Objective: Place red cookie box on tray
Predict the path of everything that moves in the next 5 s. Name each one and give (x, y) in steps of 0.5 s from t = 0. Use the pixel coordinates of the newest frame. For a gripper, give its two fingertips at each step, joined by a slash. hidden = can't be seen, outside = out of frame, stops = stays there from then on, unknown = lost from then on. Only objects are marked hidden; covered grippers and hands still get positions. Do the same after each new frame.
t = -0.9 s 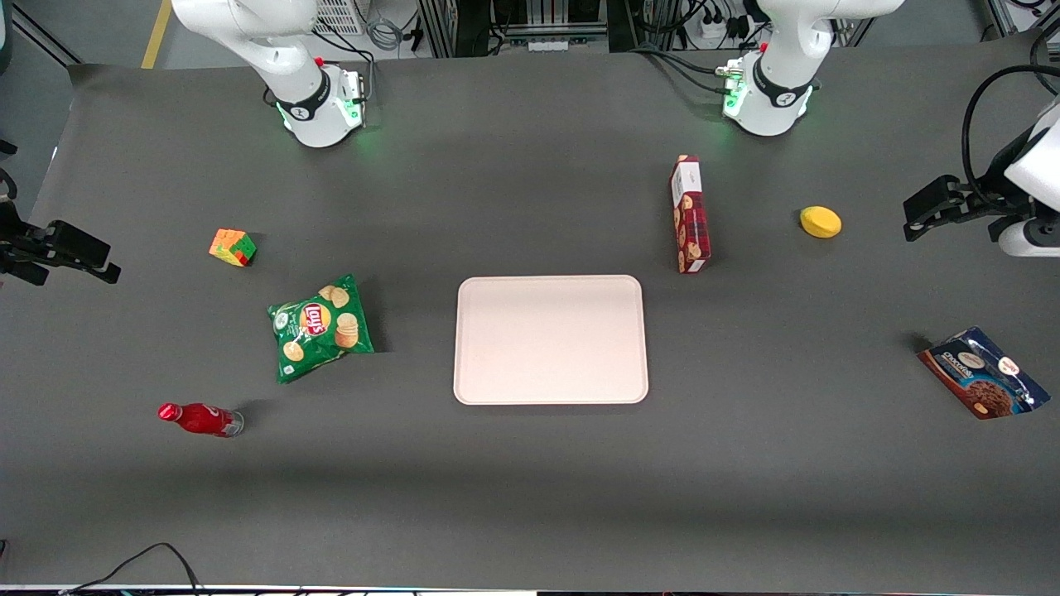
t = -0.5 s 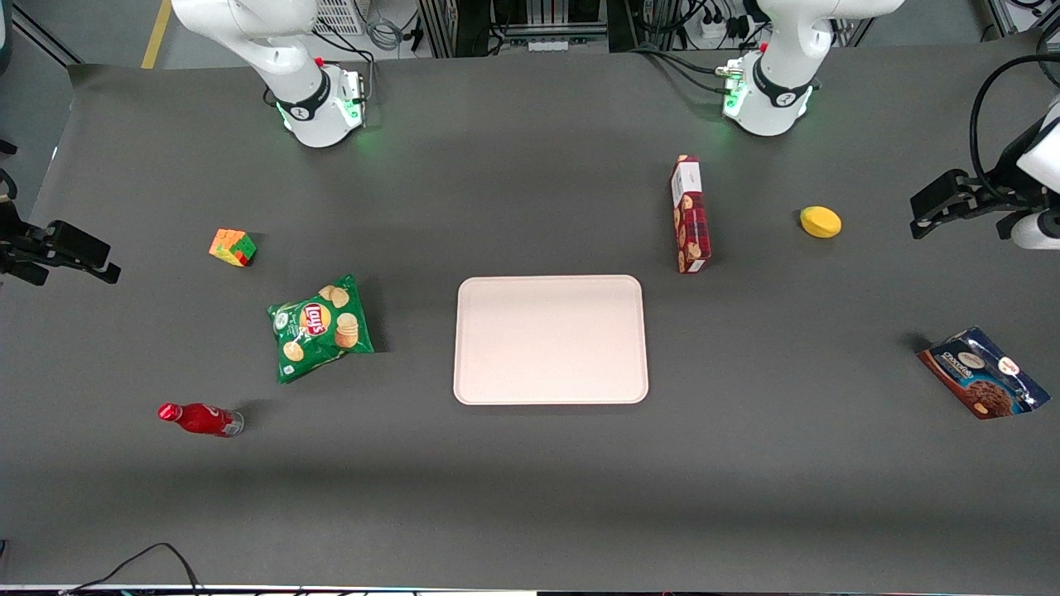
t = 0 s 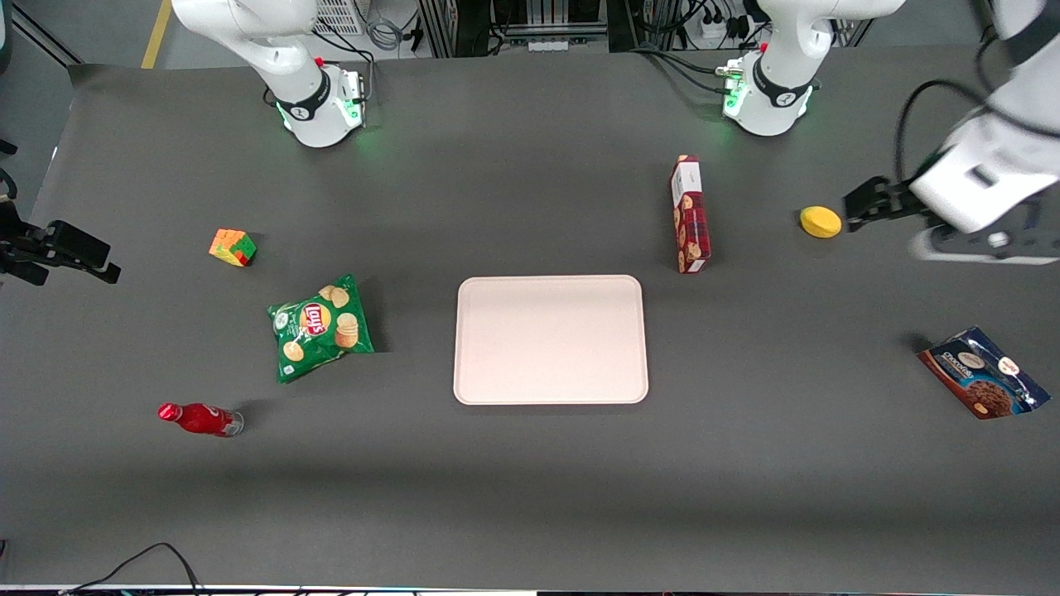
red cookie box: (691, 214) (691, 214) (691, 214) (691, 214) (691, 214) (688, 214) (685, 214) (691, 216) (691, 217) (662, 253) (633, 296)
gripper: (858, 223)/(932, 224) (766, 244)/(825, 242) (704, 228)/(752, 227) (680, 213)/(724, 215) (666, 211)/(707, 212) (667, 210)/(704, 212) (680, 213)/(692, 214) (690, 215)/(702, 216) (684, 223)/(698, 223) (655, 258)/(671, 259) (596, 300)/(610, 300)

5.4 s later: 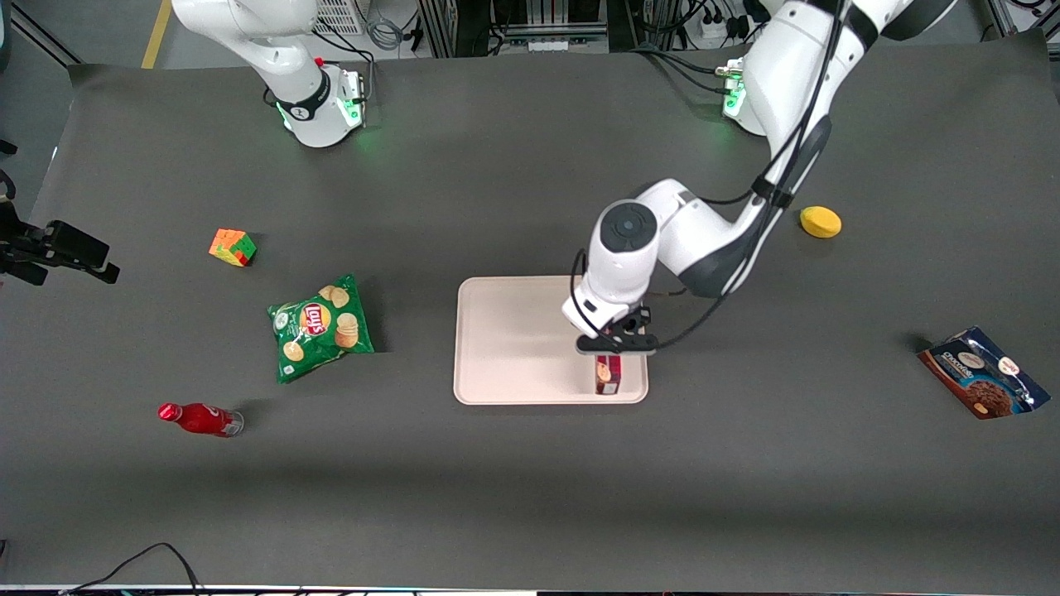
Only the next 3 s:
gripper: (604, 331)/(617, 330) (619, 344)/(631, 343) (617, 345)/(641, 343) (611, 350)/(656, 346) (634, 360)/(685, 352) (751, 353)/(814, 350) (894, 268)/(973, 262)

